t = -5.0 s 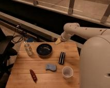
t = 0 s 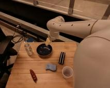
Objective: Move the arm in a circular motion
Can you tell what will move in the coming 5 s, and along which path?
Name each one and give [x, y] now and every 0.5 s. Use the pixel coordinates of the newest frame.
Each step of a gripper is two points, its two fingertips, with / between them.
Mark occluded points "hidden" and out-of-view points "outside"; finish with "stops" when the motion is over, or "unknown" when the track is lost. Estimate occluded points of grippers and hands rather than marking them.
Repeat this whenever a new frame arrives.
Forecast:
robot's right gripper: [47, 45]/[57, 39] [48, 44]/[57, 38] [49, 44]/[58, 37] [51, 44]/[57, 40] [59, 47]/[60, 47] [67, 44]/[68, 44] [63, 44]/[68, 42] [57, 46]/[66, 42] [54, 46]/[63, 42] [56, 47]/[66, 44] [60, 47]/[71, 46]

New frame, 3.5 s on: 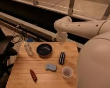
robot's right gripper: [57, 46]/[66, 42] [54, 46]/[63, 42] [56, 47]/[66, 44] [60, 47]/[71, 46] [55, 44]/[66, 42] [46, 43]/[56, 40] [43, 44]/[54, 40] [43, 45]/[54, 41] [46, 44]/[56, 40] [47, 44]/[57, 39] [48, 46]/[59, 41]

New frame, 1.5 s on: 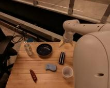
robot's right gripper: [60, 47]/[71, 46] [55, 44]/[66, 42] [46, 43]/[56, 40] [43, 44]/[54, 40] [43, 45]/[54, 41] [46, 44]/[56, 40] [47, 44]/[57, 39] [48, 46]/[59, 41] [58, 50]/[70, 48] [66, 45]/[79, 46] [63, 43]/[75, 42]

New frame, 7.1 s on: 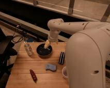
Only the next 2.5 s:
robot's right gripper: [46, 48]/[56, 44] [49, 50]/[60, 47] [60, 47]/[71, 46] [60, 46]/[71, 44] [54, 45]/[65, 41] [50, 45]/[61, 40]

